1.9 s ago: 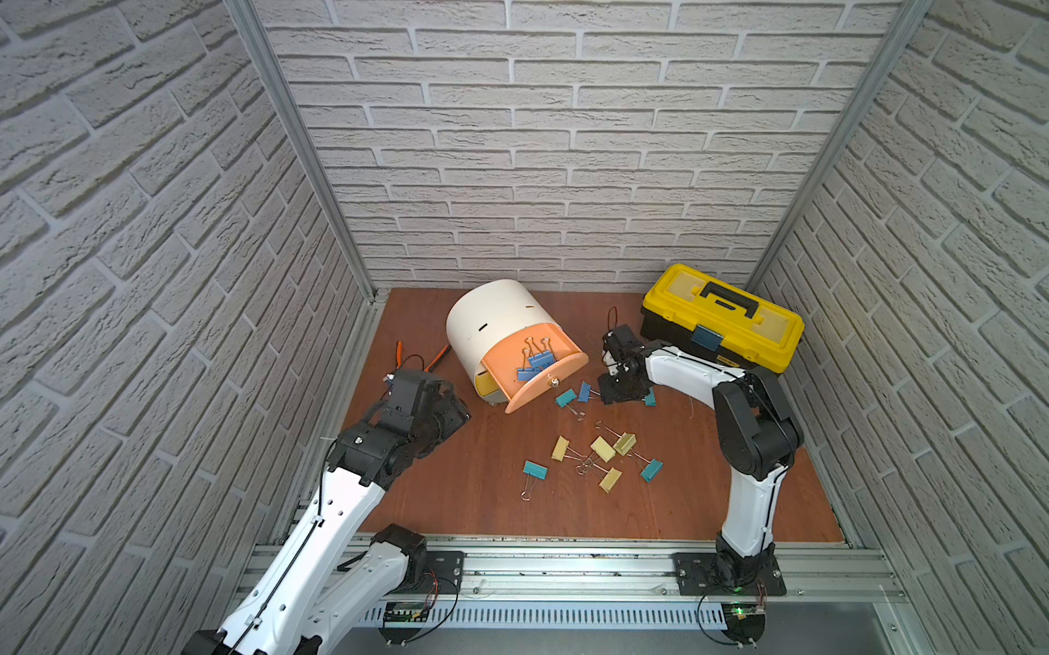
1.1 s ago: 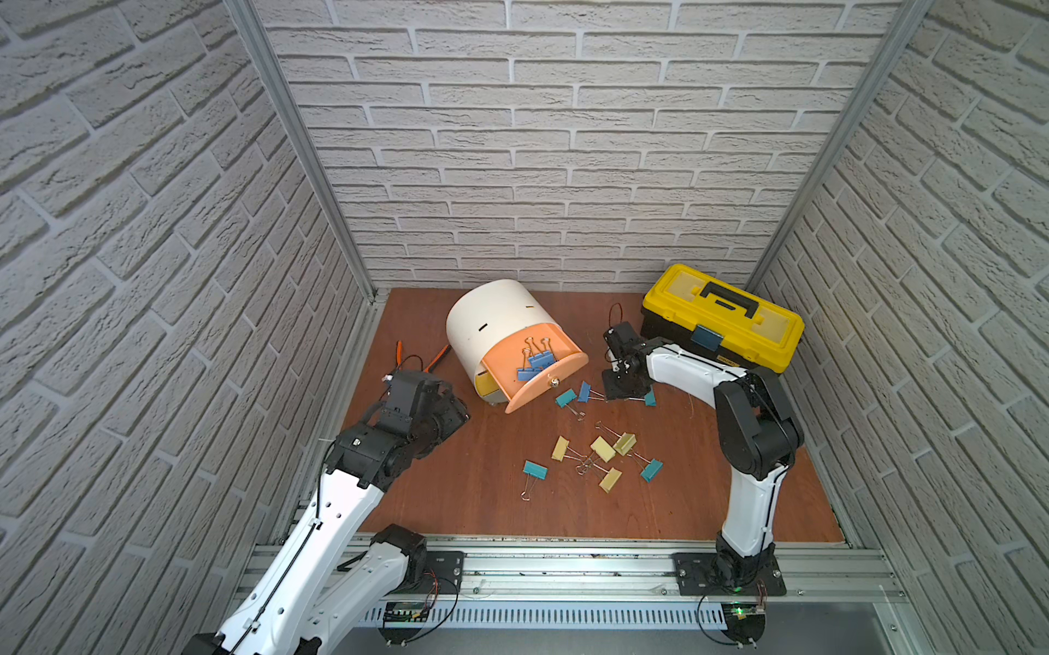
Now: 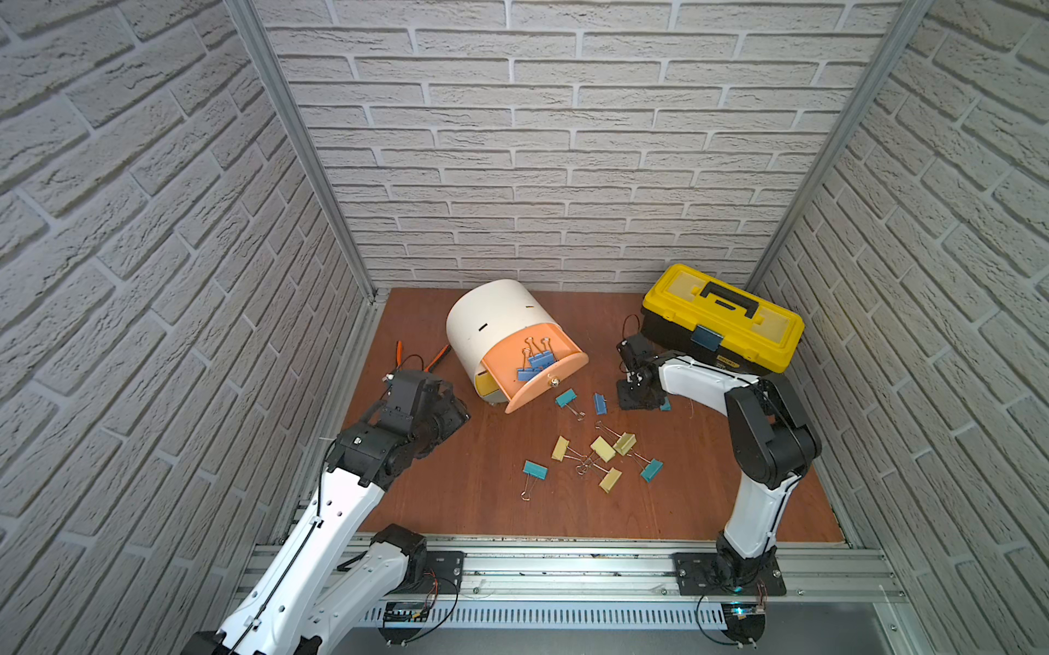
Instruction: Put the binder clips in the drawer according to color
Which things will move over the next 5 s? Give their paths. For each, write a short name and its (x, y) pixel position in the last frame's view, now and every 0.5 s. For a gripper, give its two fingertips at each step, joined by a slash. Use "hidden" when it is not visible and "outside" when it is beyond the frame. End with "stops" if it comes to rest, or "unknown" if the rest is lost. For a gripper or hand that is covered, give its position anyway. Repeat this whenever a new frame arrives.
blue binder clip: (600, 404) (611, 417) (618, 424) (620, 424) (620, 421) (626, 412) (626, 402) (628, 397) (626, 352) (605, 317) (547, 322)
robot's left gripper: (439, 427)/(464, 405) (444, 420)/(469, 399) (444, 419)/(469, 398) (444, 420)/(469, 399) (445, 420)/(469, 399) (444, 421)/(469, 399) (444, 421)/(469, 400) (450, 411)/(476, 390) (471, 378)/(497, 359) (487, 364)/(511, 347) (475, 373)/(499, 355)
robot's right gripper: (625, 403)/(641, 402) (642, 428)/(660, 428) (620, 428)/(642, 426) (614, 437)/(637, 434) (614, 435)/(637, 431) (613, 415)/(635, 413) (613, 403)/(635, 400) (616, 400)/(635, 398) (616, 346)/(636, 344) (596, 304)/(617, 302) (536, 307)/(556, 302)

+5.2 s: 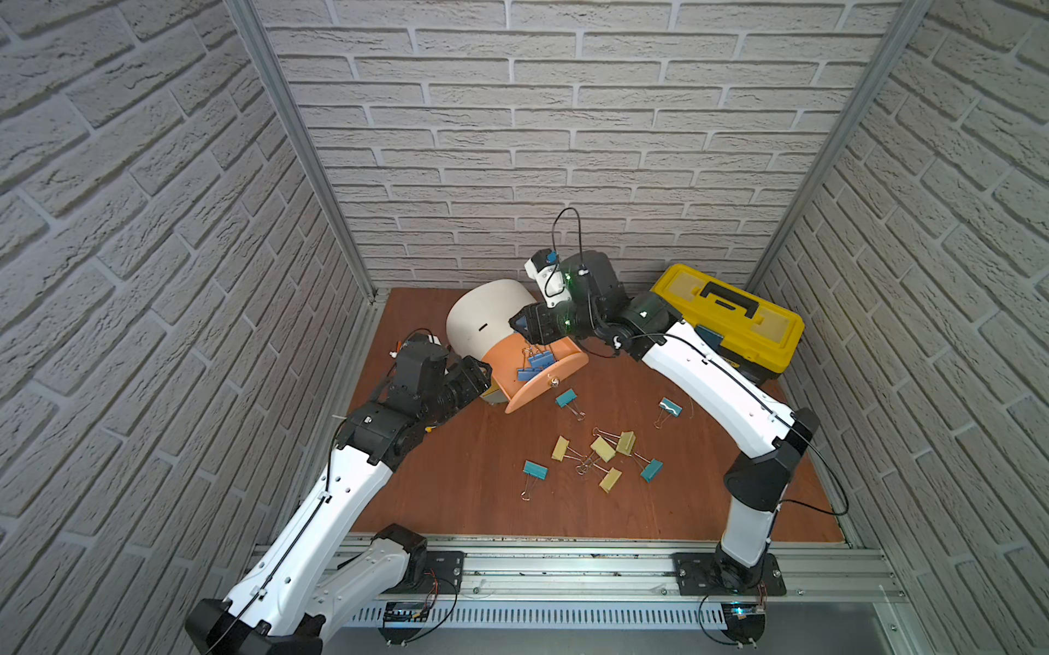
blue binder clip: (521, 326) (510, 347) (514, 358) (516, 365) (516, 365) (516, 365) (516, 365) (516, 365) (515, 364) (509, 358) (499, 346)
orange drawer: (534, 364) (534, 364) (534, 364) (534, 364) (534, 364) (534, 364) (534, 364) (533, 364) (531, 363) (526, 358) (515, 347)
robot's right gripper: (512, 322)/(532, 316) (493, 342)/(511, 333) (497, 349)/(516, 338) (498, 345)/(523, 332) (542, 324)/(562, 317) (572, 367)/(586, 363) (563, 381)/(574, 379) (555, 384)/(566, 384) (550, 384)/(560, 384) (541, 375)/(550, 376) (527, 355)/(536, 356)

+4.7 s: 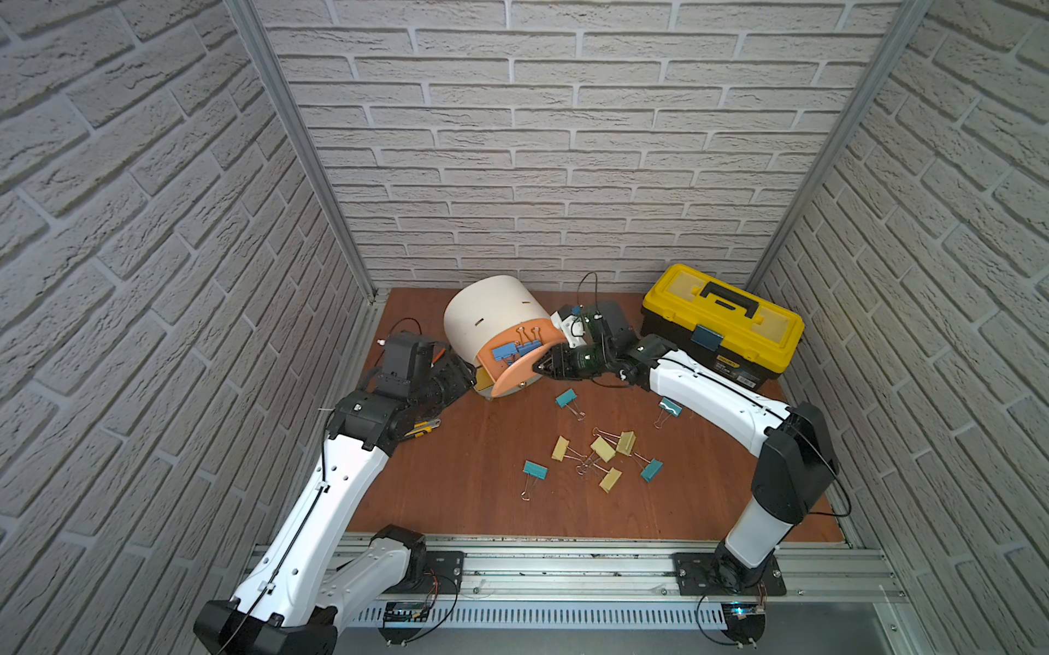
orange drawer: (521, 354) (511, 343) (508, 339) stops
robot's left gripper: (451, 388)/(475, 369) (448, 393)/(471, 374) (446, 393)/(468, 374) (446, 393)/(469, 373) (445, 400)/(468, 380) (441, 407)/(463, 386) stops
robot's right gripper: (535, 367)/(544, 368) (523, 347)/(531, 349) (515, 342)/(523, 345) (523, 352)/(532, 355) (531, 370)/(542, 375) (523, 359)/(533, 367) (521, 357)/(530, 365) stops

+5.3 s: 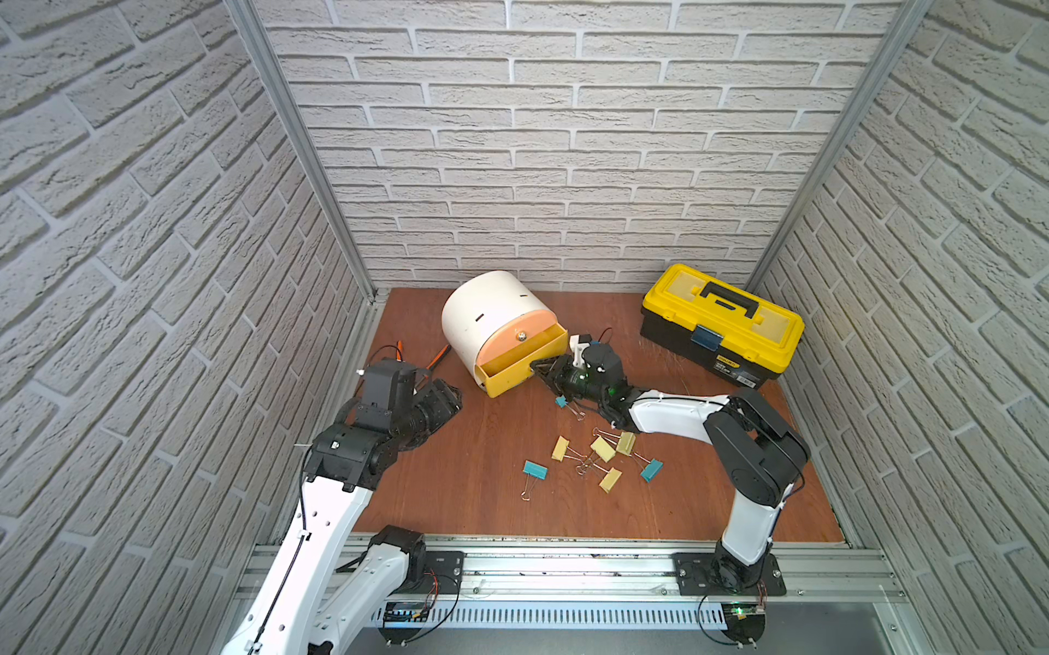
yellow binder clip: (623, 442) (623, 442) (623, 442) (623, 442) (623, 442) (623, 442) (623, 442) (622, 442) (620, 441) (620, 437) (623, 414)
robot's left gripper: (437, 414)/(460, 393) (441, 412)/(464, 391) (447, 409)/(471, 389) (447, 406)/(471, 387) (460, 414)/(486, 397) stops
robot's right gripper: (533, 364)/(536, 369) (547, 381)/(551, 386) (549, 384)/(556, 395) (566, 394)/(581, 404) (612, 418)/(636, 422) (619, 440)/(644, 445) (619, 441)/(642, 445) (617, 439)/(635, 444) (619, 437)/(630, 441) (621, 433)/(629, 436) (626, 414)/(634, 417)

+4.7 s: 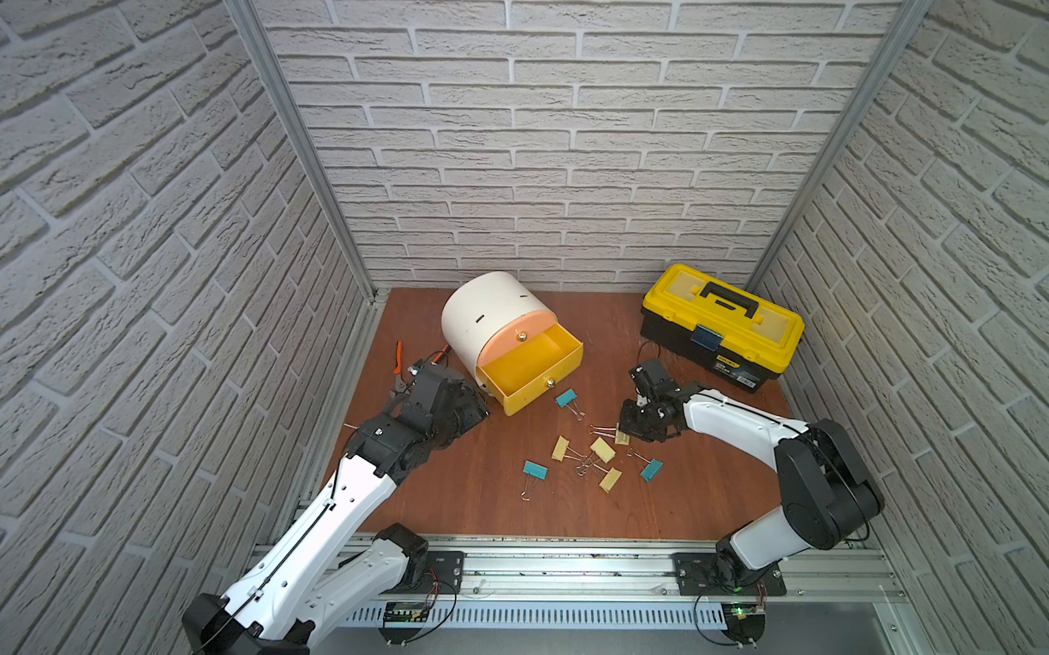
yellow binder clip: (620, 434) (625, 400) (617, 358) (580, 337) (547, 351) (538, 362) stops
robot's left gripper: (459, 417)/(485, 399) (457, 415)/(482, 396) (459, 409)/(484, 391) (458, 409)/(484, 391) (456, 409)/(481, 391) (456, 410)/(481, 391) (465, 413)/(490, 396) (491, 432)/(520, 421) (489, 443)/(518, 432) stops
robot's right gripper: (621, 429)/(629, 432) (632, 401)/(639, 404) (629, 348)/(637, 352) (581, 328)/(589, 330) (554, 332)/(566, 335) (553, 328)/(570, 332) (581, 362)/(601, 364) (603, 426)/(622, 425) (598, 453)/(615, 450) stops

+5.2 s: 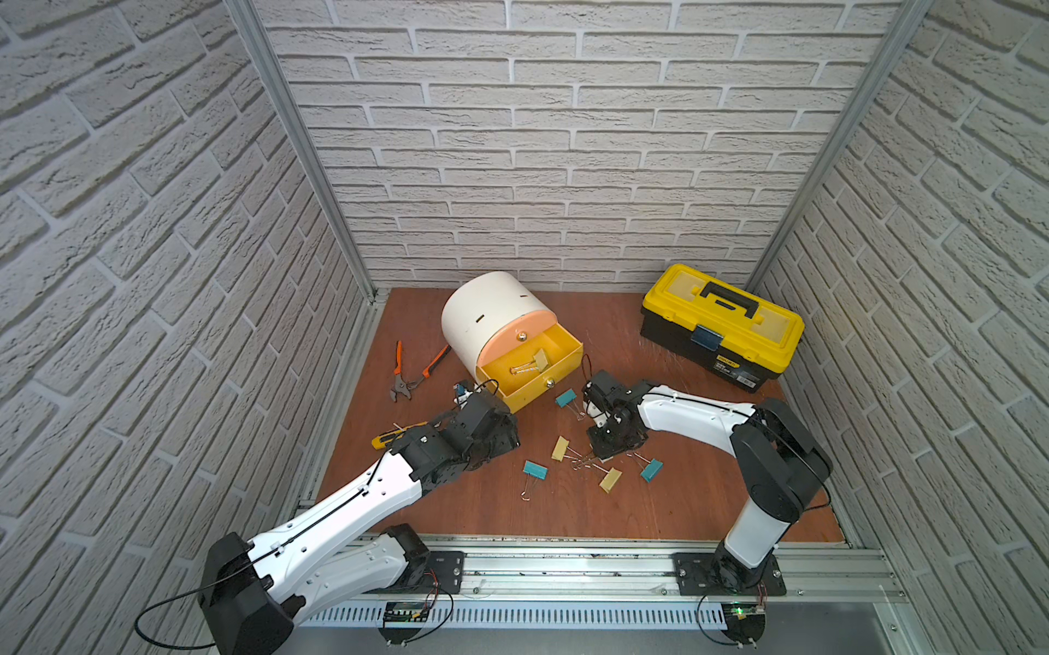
yellow binder clip: (608, 478) (610, 480) (610, 480) (610, 480) (608, 480) (606, 480) (605, 480) (606, 479) (582, 441) (542, 393) (511, 375)
robot's left gripper: (487, 440)/(516, 428) (488, 427)/(517, 415) (487, 417)/(516, 405) (488, 416)/(517, 404) (489, 418)/(518, 405) (486, 421)/(515, 409) (485, 421)/(514, 409) (483, 420)/(512, 407) (475, 404)/(502, 389) (465, 391)/(489, 373) (457, 389)/(480, 369)
robot's right gripper: (596, 455)/(607, 450) (601, 455)/(610, 452) (601, 458)/(615, 453) (606, 479)/(628, 470) (601, 486)/(623, 476) (598, 494)/(618, 481) (599, 493)/(616, 481) (601, 493)/(619, 481) (576, 446)/(593, 433) (525, 396)/(543, 383) (504, 385)/(522, 373)

